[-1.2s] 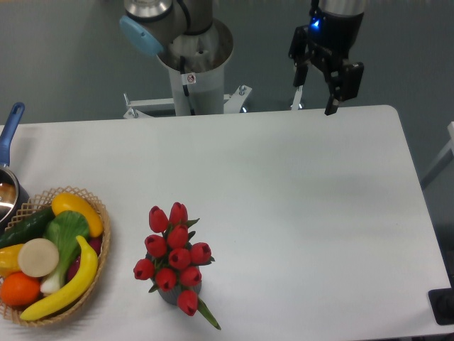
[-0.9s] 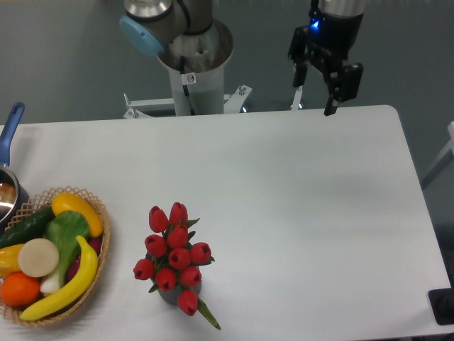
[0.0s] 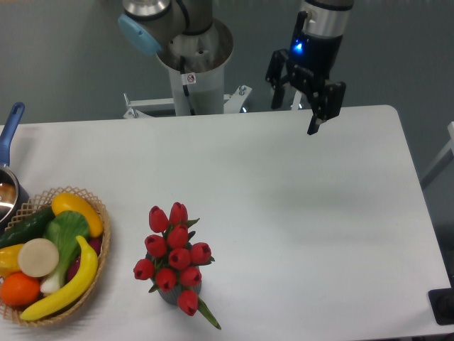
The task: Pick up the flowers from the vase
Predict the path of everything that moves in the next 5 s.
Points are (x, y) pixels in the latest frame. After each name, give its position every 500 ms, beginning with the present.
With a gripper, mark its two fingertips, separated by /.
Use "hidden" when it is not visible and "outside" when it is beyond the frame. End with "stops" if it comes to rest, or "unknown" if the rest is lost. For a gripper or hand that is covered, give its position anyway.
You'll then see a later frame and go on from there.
red tulip bouquet: (175, 260) (175, 260) (175, 260) (175, 260) (175, 260) (175, 260) (175, 260) (175, 260) (175, 260) (171, 261) (165, 262)
gripper: (311, 130)/(278, 107) (283, 165)/(243, 145) (250, 202)/(214, 176) (220, 228)/(185, 195) (219, 248)/(186, 214) (212, 258)/(179, 223) (207, 265)/(175, 229) (194, 271)/(165, 235) (190, 275)/(161, 238) (182, 277)/(159, 246) (175, 270)/(160, 251)

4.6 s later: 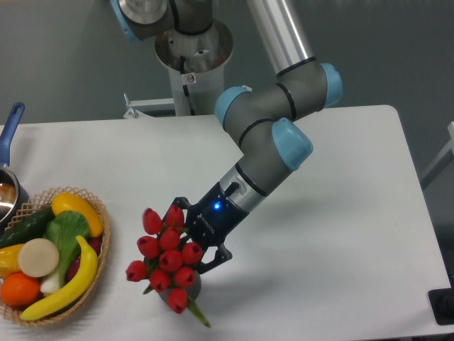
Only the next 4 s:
red tulip bouquet: (168, 261) (165, 263) (166, 258) (167, 251) (167, 240) (177, 231) (189, 221) (213, 208) (274, 190)
gripper: (180, 276)/(159, 248) (175, 270)/(160, 251) (172, 268)/(158, 250) (177, 259)/(161, 240) (172, 250)/(155, 231) (185, 247)/(165, 227) (198, 243)/(175, 223) (196, 225)/(170, 205) (275, 212)/(248, 196)

